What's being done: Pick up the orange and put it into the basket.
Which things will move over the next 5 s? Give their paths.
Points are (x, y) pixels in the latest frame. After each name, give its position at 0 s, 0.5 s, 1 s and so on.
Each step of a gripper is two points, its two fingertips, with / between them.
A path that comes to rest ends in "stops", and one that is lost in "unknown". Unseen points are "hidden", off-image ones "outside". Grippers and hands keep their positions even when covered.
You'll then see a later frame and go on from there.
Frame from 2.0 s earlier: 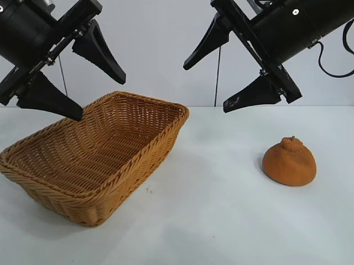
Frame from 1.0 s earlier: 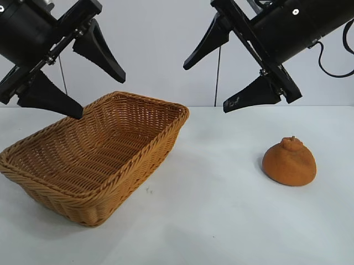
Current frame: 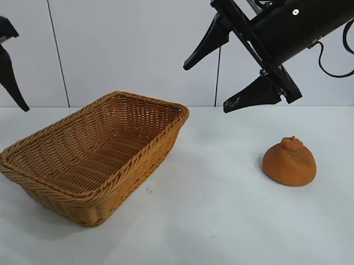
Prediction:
woven wicker basket: (95, 157) (95, 157) (95, 157) (109, 157) (117, 124) (138, 134) (139, 164) (139, 167) stops
robot's left gripper: outside/(10, 117) outside/(36, 165) (25, 226)/(57, 200) (41, 212)/(46, 208) (40, 149)/(46, 147) (60, 138)/(65, 137) (69, 170)/(74, 169) (60, 166)/(90, 160) (16, 82)/(51, 81) outside/(2, 72) outside

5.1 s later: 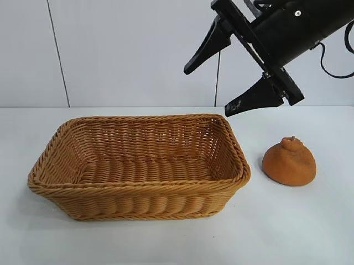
orange with knobby top: (289, 162) (289, 162) (289, 162) (289, 162) (290, 162) (291, 161) (294, 103) (240, 70) (160, 107) (155, 161) (156, 165)
robot's right gripper: (195, 87)/(220, 111) (195, 87)/(219, 112) (222, 79)/(250, 95) (303, 89)/(336, 96) (294, 135)/(325, 141) (298, 166)/(302, 167) (307, 85)/(309, 86) (247, 69)/(249, 69) (152, 100)/(154, 101) (151, 160)/(161, 160) (156, 97)/(183, 93)

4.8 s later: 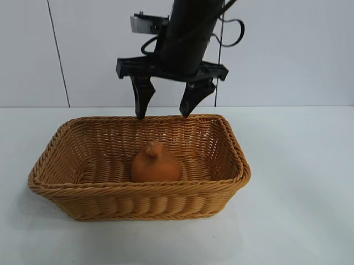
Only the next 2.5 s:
robot's right gripper: (146, 121)/(173, 120) (185, 71)/(211, 68) (289, 62)/(316, 61) (314, 78)/(344, 79) outside outside

